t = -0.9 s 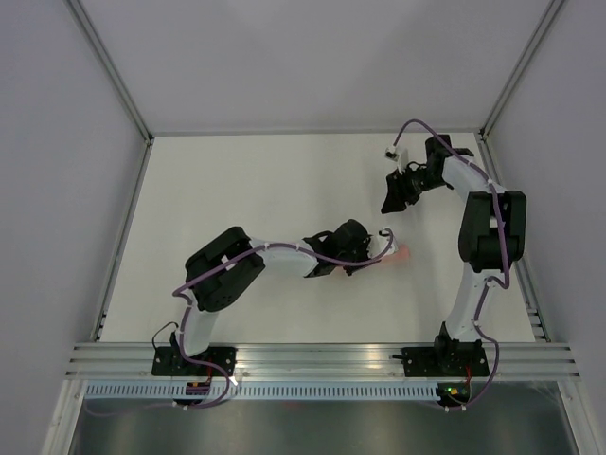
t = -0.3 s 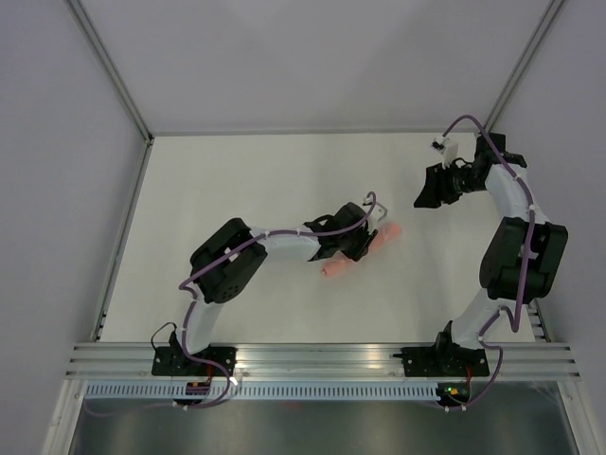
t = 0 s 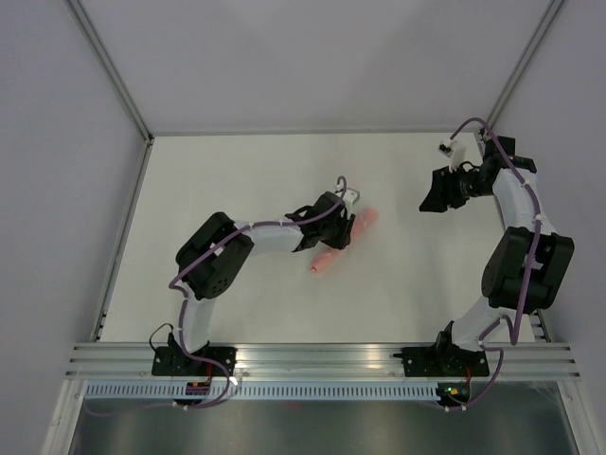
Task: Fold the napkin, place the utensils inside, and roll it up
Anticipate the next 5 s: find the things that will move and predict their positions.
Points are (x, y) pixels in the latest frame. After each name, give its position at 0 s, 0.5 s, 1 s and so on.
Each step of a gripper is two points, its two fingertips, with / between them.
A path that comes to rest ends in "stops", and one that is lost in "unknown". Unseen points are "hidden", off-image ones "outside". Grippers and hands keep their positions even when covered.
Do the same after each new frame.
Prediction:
rolled pink napkin: (344, 241) (337, 232) (336, 233) (330, 234) (326, 237) (321, 238) (313, 239) (304, 238) stops
robot's left gripper: (341, 240)/(347, 243) (333, 232)/(340, 233) (330, 232)/(341, 231) (325, 232)/(337, 232) (322, 234)/(334, 234) (316, 236)/(333, 236) (307, 237)/(335, 239) (294, 234)/(321, 236) (291, 226)/(319, 228) (258, 200)/(287, 198) (230, 223)/(259, 220)
robot's right gripper: (420, 208)/(431, 203) (421, 211)/(432, 205) (420, 215)/(430, 210) (420, 218)/(430, 212) (420, 219)/(428, 214) (420, 222)/(428, 217) (420, 224)/(429, 219) (421, 226)/(429, 221) (421, 226)/(430, 222) (421, 223)/(431, 218) (422, 215)/(435, 210)

